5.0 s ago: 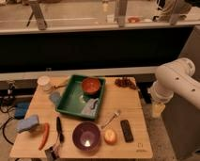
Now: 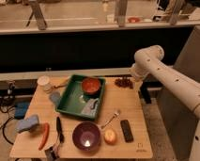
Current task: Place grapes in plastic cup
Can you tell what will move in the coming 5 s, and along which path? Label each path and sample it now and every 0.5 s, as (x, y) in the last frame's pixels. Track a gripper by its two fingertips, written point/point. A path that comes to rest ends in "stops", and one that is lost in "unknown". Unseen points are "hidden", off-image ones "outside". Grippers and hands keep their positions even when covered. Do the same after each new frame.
robot's right gripper: (134, 91)/(127, 73) (132, 90)/(125, 72) (131, 89)/(124, 72) (130, 89)/(124, 72) (129, 89)/(123, 73) (128, 90)/(122, 73) (127, 90)/(121, 74) (127, 89)/(124, 73) (126, 88)/(123, 72) (125, 89)/(122, 73) (124, 90)/(122, 74)

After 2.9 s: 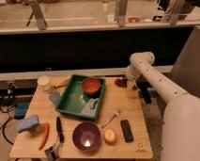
bunch of dark red grapes: (125, 83) (125, 83) (125, 83) (125, 83) (125, 83) (124, 82) (124, 81) (123, 79) (122, 78) (121, 77) (120, 75)
robot's right gripper: (127, 90)/(121, 74) (127, 89)/(123, 73) (126, 88)/(124, 72) (125, 88)/(122, 73) (124, 89)/(122, 74) (123, 88)/(121, 76) (121, 85)/(120, 82) (120, 85)/(120, 84) (120, 82)/(120, 81) (120, 80)/(120, 79) (121, 76)/(120, 75)

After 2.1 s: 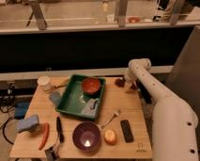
bunch of dark red grapes: (125, 83) (124, 82) (123, 80) (123, 79) (122, 78) (121, 76) (120, 75) (119, 73) (119, 72) (118, 71) (117, 69)
robot's right gripper: (124, 90)/(122, 74) (123, 88)/(121, 77) (120, 84)/(120, 83) (120, 85)/(120, 84) (120, 81)/(120, 80) (120, 79)/(120, 78) (121, 76)/(120, 75) (121, 73)/(120, 72) (120, 70)/(120, 69) (118, 69)/(118, 68) (116, 68)/(116, 67)

